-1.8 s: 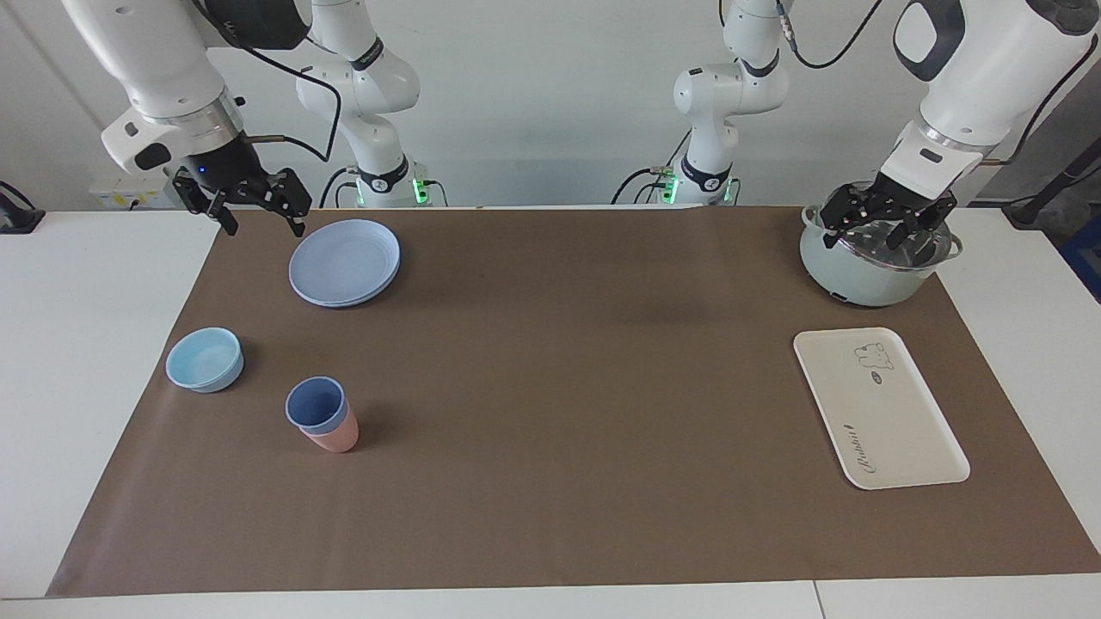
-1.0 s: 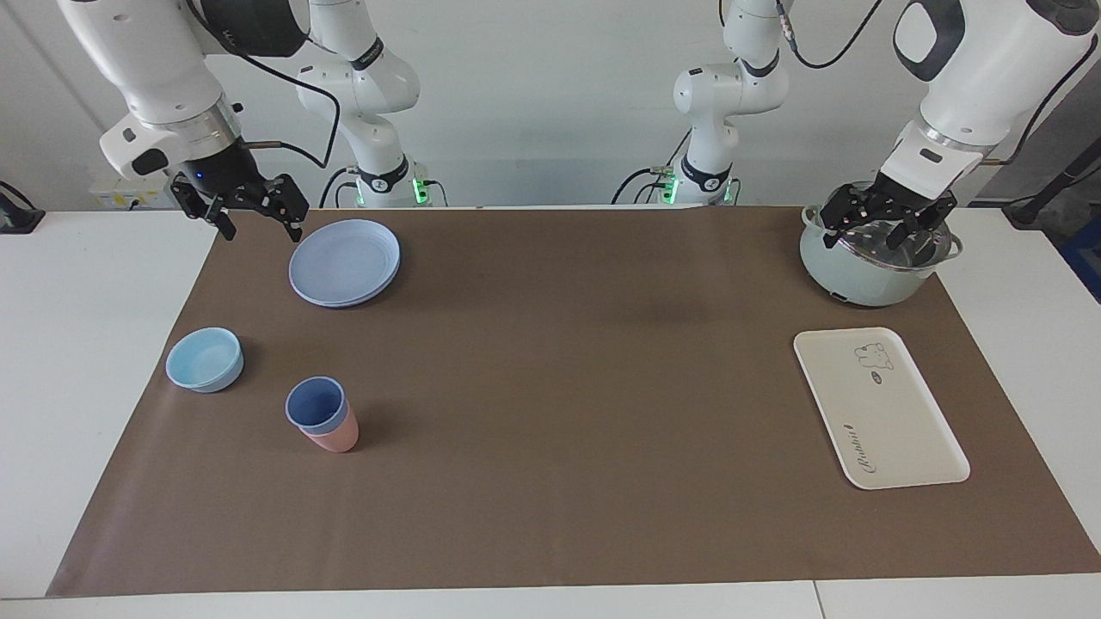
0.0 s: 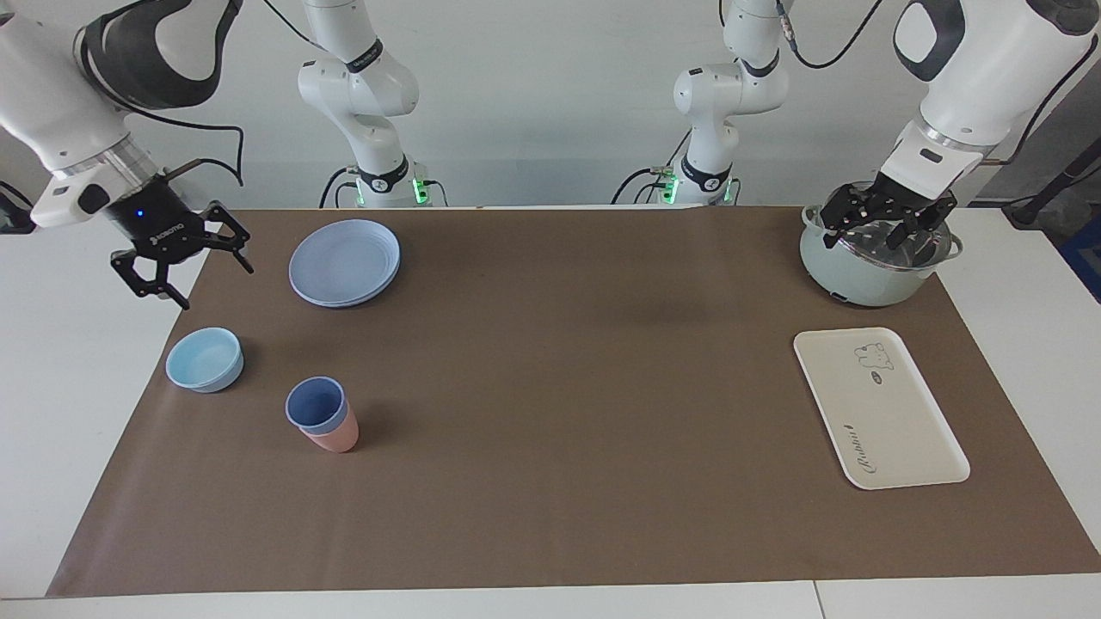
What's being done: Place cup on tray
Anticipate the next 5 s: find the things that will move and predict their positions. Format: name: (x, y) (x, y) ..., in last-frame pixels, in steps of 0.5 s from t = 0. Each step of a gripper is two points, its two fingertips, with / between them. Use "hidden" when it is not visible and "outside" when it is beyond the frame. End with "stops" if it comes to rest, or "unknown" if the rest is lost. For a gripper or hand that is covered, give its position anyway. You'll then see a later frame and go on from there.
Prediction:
blue cup: (320, 411) (320, 411) (320, 411) (320, 411) (321, 412) (324, 413) (327, 411) (330, 411) (349, 386) (413, 344) (495, 301)
pink cup: (327, 421) (327, 421) (327, 421) (327, 421) (328, 421) (331, 421) (333, 421) (337, 418) (353, 396) (407, 353) (479, 314)
robot's left gripper: (831, 242)/(890, 243) (831, 242)/(890, 243) (831, 242)/(890, 243) (831, 242)/(890, 243) (831, 242)/(890, 243) (831, 242)/(890, 243) (831, 242)/(890, 243) (831, 242)/(890, 243) (831, 242)/(890, 243) (826, 242)/(885, 244) (773, 261)/(828, 267)
robot's right gripper: (198, 329)/(252, 291) (227, 388)/(270, 343) (255, 417)/(292, 371) (280, 432)/(314, 385) (301, 443)/(335, 397) (312, 445)/(346, 399) (325, 443)/(357, 397) (331, 442)/(358, 402) (339, 427)/(370, 384) (391, 378)/(420, 336) (487, 330)/(508, 290)

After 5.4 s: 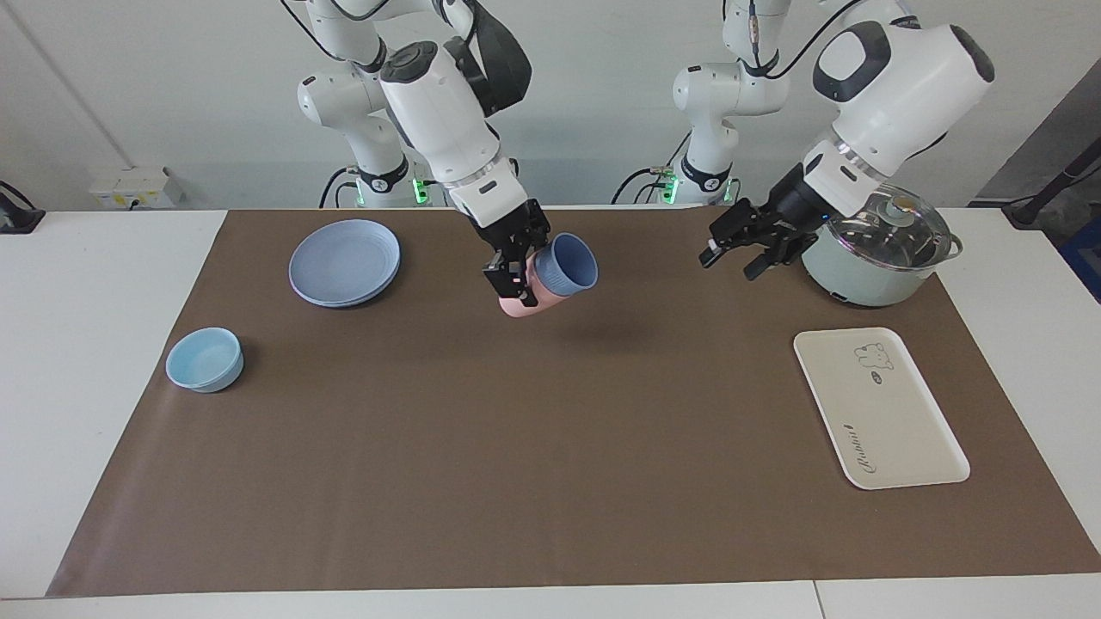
blue cup: (561, 268) (568, 265) (570, 263) (573, 260) (643, 281) (768, 307) (896, 322) (900, 358) (900, 375) (901, 391) (901, 395)
pink cup: (537, 285) (544, 280) (544, 280) (543, 280) (540, 280) (504, 297) (436, 331) (369, 367) (351, 389) (335, 412) (338, 420)
robot's left gripper: (709, 262)/(751, 273) (609, 257)/(645, 272) (583, 254)/(600, 262) (595, 265)/(598, 266) (637, 266)/(640, 268) (804, 306)/(807, 306) (927, 312)/(930, 312) (924, 365)/(927, 365) (922, 383)/(932, 383) (919, 369)/(966, 370) (859, 324)/(915, 325)
robot's right gripper: (532, 305)/(548, 269) (542, 299)/(556, 264) (542, 299)/(557, 264) (541, 299)/(556, 264) (543, 303)/(558, 268) (519, 313)/(538, 277) (420, 359)/(449, 317) (349, 410)/(380, 366) (322, 439)/(351, 397) (322, 442)/(349, 400) (333, 444)/(358, 403)

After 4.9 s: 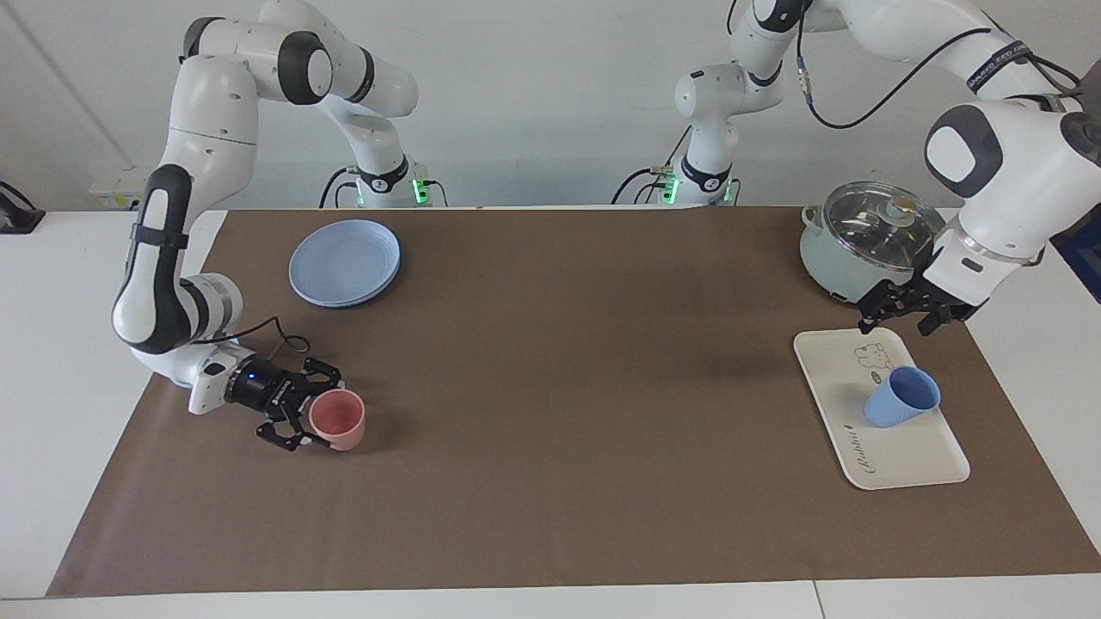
robot's left gripper: (869, 329)/(924, 330) (849, 274)/(907, 275) (824, 262)/(881, 261) (810, 254)/(866, 252) (811, 252)/(868, 250) (816, 254)/(874, 252) (822, 254)/(879, 251) stops
robot's right gripper: (332, 443)/(357, 402) (334, 444)/(359, 403) (327, 447)/(356, 399) (318, 439)/(349, 390) (291, 411)/(326, 360) (281, 382)/(324, 335) (251, 338)/(313, 317) (228, 250)/(291, 246) (226, 216)/(289, 213) (216, 213)/(282, 213) (216, 212)/(282, 212)

